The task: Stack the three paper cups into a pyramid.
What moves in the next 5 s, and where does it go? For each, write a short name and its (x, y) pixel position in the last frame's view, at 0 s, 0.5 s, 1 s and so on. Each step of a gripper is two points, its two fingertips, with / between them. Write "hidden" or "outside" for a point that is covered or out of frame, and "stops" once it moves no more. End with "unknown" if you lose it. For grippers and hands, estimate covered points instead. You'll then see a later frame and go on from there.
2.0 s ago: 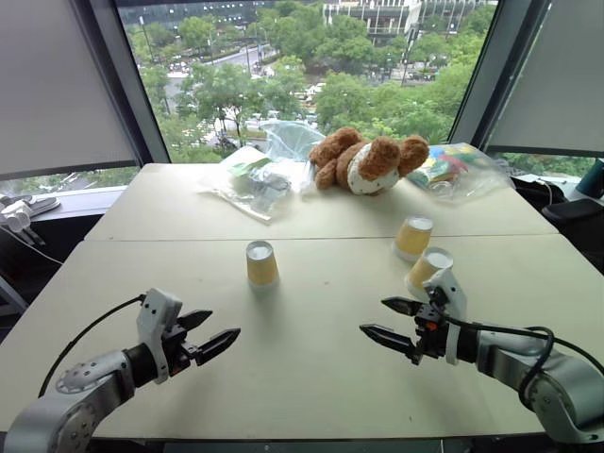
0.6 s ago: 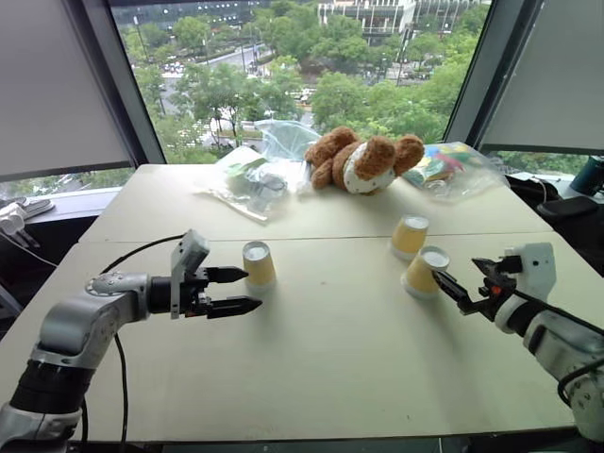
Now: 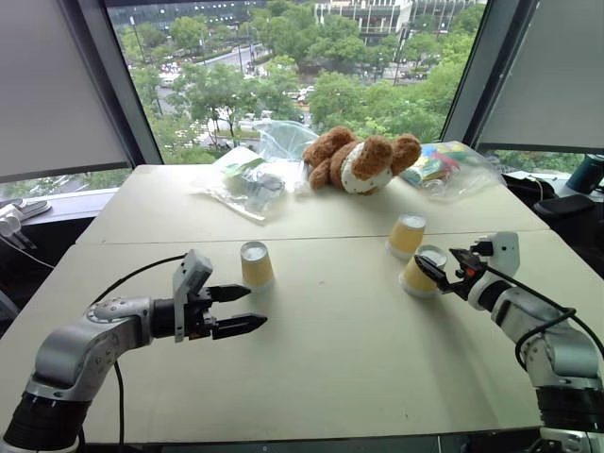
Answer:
yellow paper cup: (423, 271) (396, 273) (363, 275) (349, 277) (349, 277) (343, 276) stops
yellow paper cup: (406, 236) (406, 236) (406, 236) (406, 236) (406, 236) (398, 233) (399, 232) (397, 243) (391, 264) (386, 277) (386, 278)
left gripper: (268, 319)/(252, 290) (265, 323)/(249, 295) (261, 329)/(245, 301) (261, 335)/(244, 307) (264, 329)/(248, 301) (266, 334)/(249, 307) stops
right gripper: (413, 255)/(448, 249) (384, 264)/(415, 255) (350, 269)/(377, 257) (331, 273)/(363, 253) (387, 235)/(423, 222) (391, 222)/(417, 216) (391, 221)/(414, 215) (391, 230)/(412, 223) (383, 252)/(407, 242) (377, 263)/(401, 254) (372, 268)/(401, 257)

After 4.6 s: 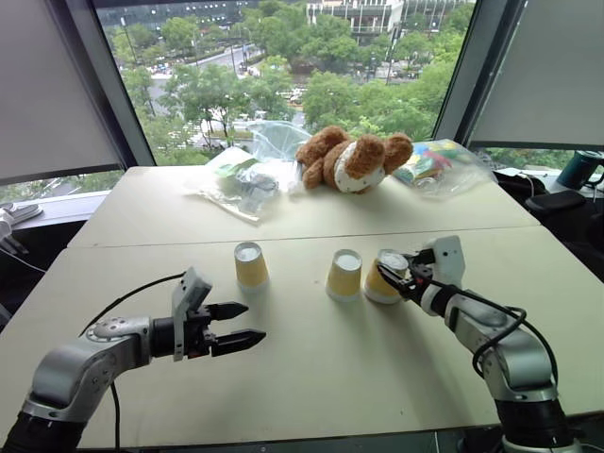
yellow paper cup: (343, 276) (343, 276) (344, 276) (346, 276) (346, 276) (348, 276) (355, 277) stops
yellow paper cup: (250, 267) (250, 267) (251, 267) (253, 266) (253, 266) (255, 266) (261, 264) (262, 264) (282, 253) (363, 215) (374, 227)
left gripper: (266, 334)/(249, 308) (266, 333)/(249, 308) (265, 332)/(248, 308) (267, 333)/(250, 308) (267, 332)/(250, 306) (259, 318)/(240, 293) (236, 269)/(212, 248) (270, 261)/(250, 241) (296, 245)/(276, 228) (380, 205)/(360, 181) (394, 219)/(373, 195)
right gripper: (377, 263)/(401, 254) (370, 270)/(401, 258) (366, 273)/(399, 260) (368, 266)/(395, 256) (367, 265)/(398, 255) (366, 264)/(400, 250) (366, 267)/(394, 240) (343, 305)/(366, 274) (348, 308)/(373, 279) (384, 311)/(412, 285) (383, 309)/(413, 285)

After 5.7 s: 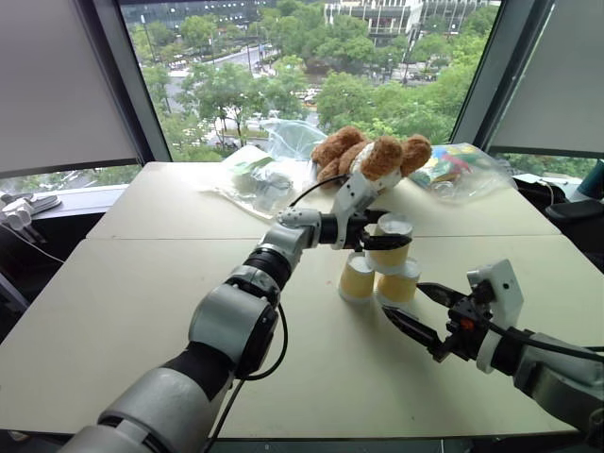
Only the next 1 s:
left gripper: (412, 240)/(393, 213) (377, 234)/(359, 205) (330, 221)/(318, 196)

